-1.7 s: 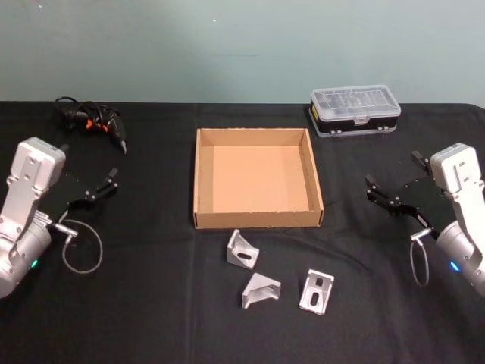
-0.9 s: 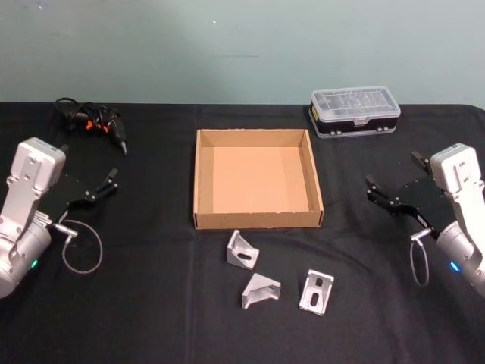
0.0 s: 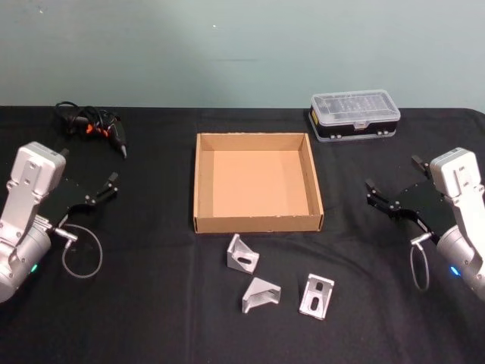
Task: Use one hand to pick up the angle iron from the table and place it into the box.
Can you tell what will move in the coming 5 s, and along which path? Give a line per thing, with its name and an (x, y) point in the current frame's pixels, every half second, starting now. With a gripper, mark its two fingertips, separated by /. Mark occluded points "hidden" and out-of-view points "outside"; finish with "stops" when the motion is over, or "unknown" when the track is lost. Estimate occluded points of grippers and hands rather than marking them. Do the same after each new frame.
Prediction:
silver angle bracket: (317, 293) (317, 293) (317, 293) (317, 293) (317, 293) (317, 293) (317, 293) (317, 293) (316, 294) (315, 277) (314, 231)
robot's right gripper: (371, 181)/(414, 158) (368, 180)/(411, 156) (357, 192)/(395, 167) (330, 235)/(356, 199) (325, 284)/(345, 245) (318, 291)/(337, 253) (314, 297)/(333, 259) (313, 295)/(329, 263) (316, 289)/(324, 274) (319, 285)/(321, 281) (325, 228)/(327, 224)

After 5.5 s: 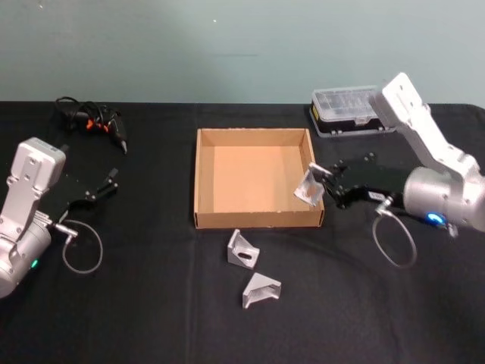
silver angle bracket: (312, 184) (299, 183) (286, 187) (285, 193) stops
robot's right gripper: (318, 175)/(321, 172) (300, 173)/(303, 170) (289, 175)/(292, 172) (287, 182)/(294, 175) (286, 174)/(308, 152) (290, 194)/(321, 158) (276, 270)/(298, 226) (271, 312)/(288, 266) (266, 311)/(284, 267) (265, 308)/(283, 268) (272, 297)/(281, 276)

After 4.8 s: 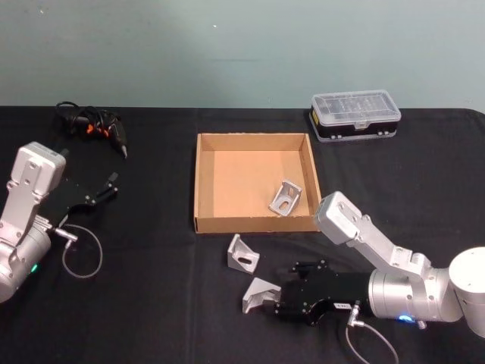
silver angle bracket: (261, 290) (261, 294) (265, 267) (268, 223) (267, 178) (247, 177) (246, 191) (250, 199) stops
robot's right gripper: (269, 302)/(281, 273) (275, 291)/(280, 281) (280, 278)/(282, 274) (293, 217)/(295, 214) (282, 178)/(284, 175) (262, 178)/(264, 176) (259, 188)/(261, 185) (254, 193)/(264, 179) (249, 197)/(271, 168) (253, 193)/(280, 158) (244, 234)/(268, 194)

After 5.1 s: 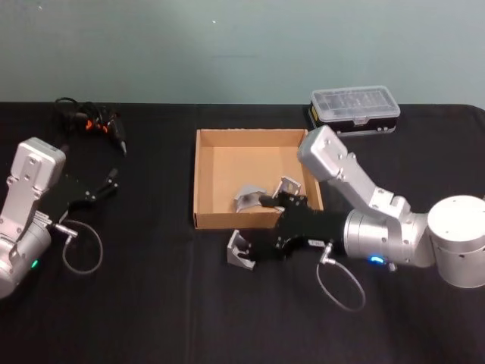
silver angle bracket: (242, 251) (242, 251) (242, 251) (242, 251) (241, 250) (241, 249) (241, 241) (242, 223) (263, 171) (269, 150) (267, 146)
robot's right gripper: (240, 246)/(262, 205) (236, 259)/(258, 218) (231, 264)/(253, 224) (229, 263)/(251, 225) (224, 264)/(246, 226) (224, 265)/(243, 232) (226, 258)/(236, 240) (226, 239)/(237, 220) (249, 177)/(264, 160) (255, 154)/(272, 141) (255, 148)/(270, 136)

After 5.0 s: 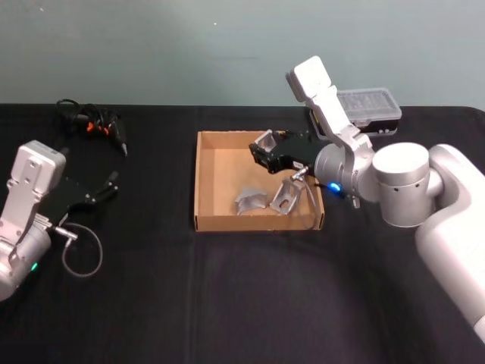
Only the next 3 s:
silver angle bracket: (267, 146) (262, 153) (261, 161) (262, 171) stops
robot's right gripper: (255, 148)/(270, 136) (248, 154)/(263, 143) (248, 162)/(263, 151) (243, 167)/(269, 147) (249, 148)/(284, 123) (285, 149)/(324, 120) (321, 163)/(363, 136)

